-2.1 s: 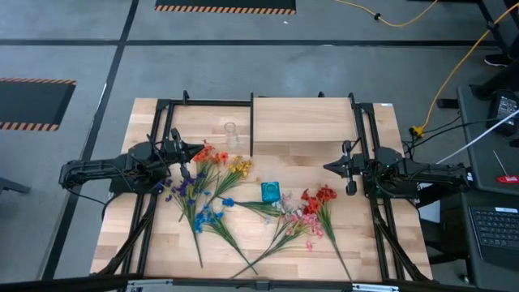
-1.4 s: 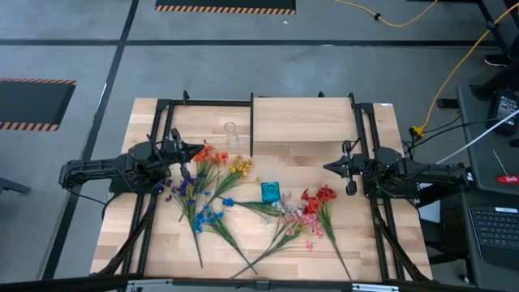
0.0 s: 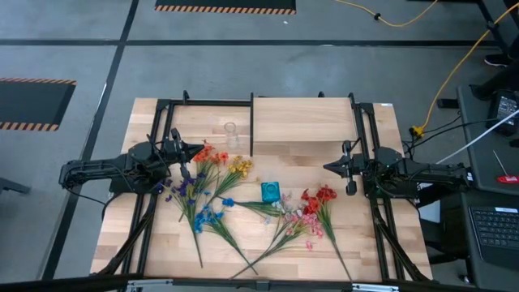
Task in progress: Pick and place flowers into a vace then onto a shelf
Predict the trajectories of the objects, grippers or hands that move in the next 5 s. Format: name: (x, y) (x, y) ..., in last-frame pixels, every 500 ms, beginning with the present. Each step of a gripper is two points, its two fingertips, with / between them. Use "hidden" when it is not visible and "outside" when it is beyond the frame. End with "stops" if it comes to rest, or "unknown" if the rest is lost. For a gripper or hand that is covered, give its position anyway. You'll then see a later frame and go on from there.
robot's left gripper: (205, 146)/(205, 147) (205, 146)/(205, 147) (204, 146)/(204, 146) (204, 145)/(204, 146) (203, 143)/(203, 143) (209, 145)/(209, 145) (209, 150)/(209, 150) (204, 156)/(204, 156) (199, 169)/(199, 169) (195, 198)/(195, 198) (183, 222)/(184, 223)

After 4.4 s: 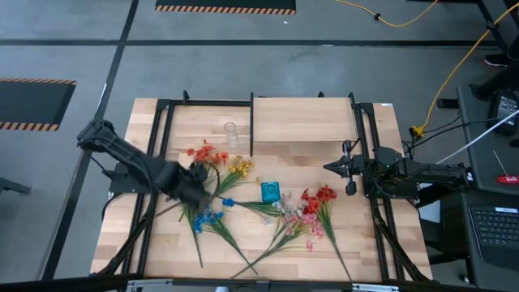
robot's left gripper: (195, 190)/(195, 190) (185, 220)/(185, 221) (188, 236)/(194, 238) (189, 234)/(198, 237) (192, 232)/(200, 234) (189, 232)/(196, 234) (188, 232)/(196, 234) (172, 232)/(179, 234) (178, 230)/(186, 232) (179, 225)/(186, 228) (180, 222)/(187, 225)

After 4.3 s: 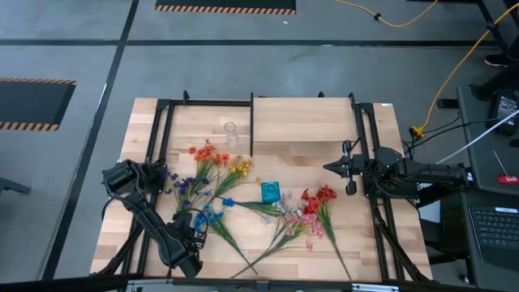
purple flower bunch: (184, 201) (184, 201) (184, 201) (184, 201) (185, 201) (187, 200) (188, 200) (191, 191) (196, 182) (204, 174) (224, 179)
robot's left gripper: (177, 227)/(185, 229) (183, 221)/(190, 225) (183, 220)/(190, 223) (180, 222)/(187, 225) (179, 222)/(186, 225) (179, 223)/(186, 226) (183, 225)/(184, 225) (181, 219)/(182, 219) (186, 199)/(187, 199) (199, 194)/(199, 194) (217, 200)/(218, 201)

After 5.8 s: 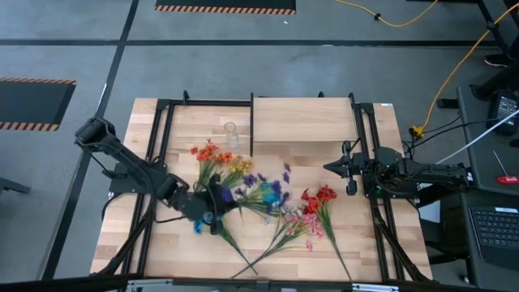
purple flower bunch: (259, 195) (235, 157) (225, 128) (222, 107) (222, 93) (228, 84) (229, 90) (229, 96) (231, 101) (233, 104) (235, 107)
robot's left gripper: (241, 203)/(241, 204) (227, 169)/(227, 170) (225, 139)/(225, 139) (223, 124)/(224, 124) (224, 110)/(224, 110) (229, 102)/(229, 102) (234, 107)/(234, 107) (229, 115)/(229, 115) (229, 118)/(230, 119) (228, 121)/(230, 124) (226, 123)/(228, 127)

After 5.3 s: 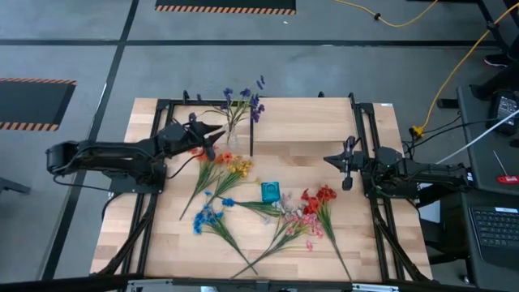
orange flower bunch: (208, 168) (208, 168) (208, 168) (208, 168) (208, 168) (207, 167) (207, 167) (208, 167) (207, 166) (202, 158) (200, 152)
robot's left gripper: (223, 127)/(225, 131) (217, 138)/(218, 140) (208, 154)/(210, 156) (201, 169)/(203, 172) (194, 179)/(200, 185) (195, 186)/(201, 191) (193, 186)/(199, 191) (192, 185)/(198, 189) (197, 188)/(197, 189) (185, 179)/(185, 179) (188, 169)/(189, 169)

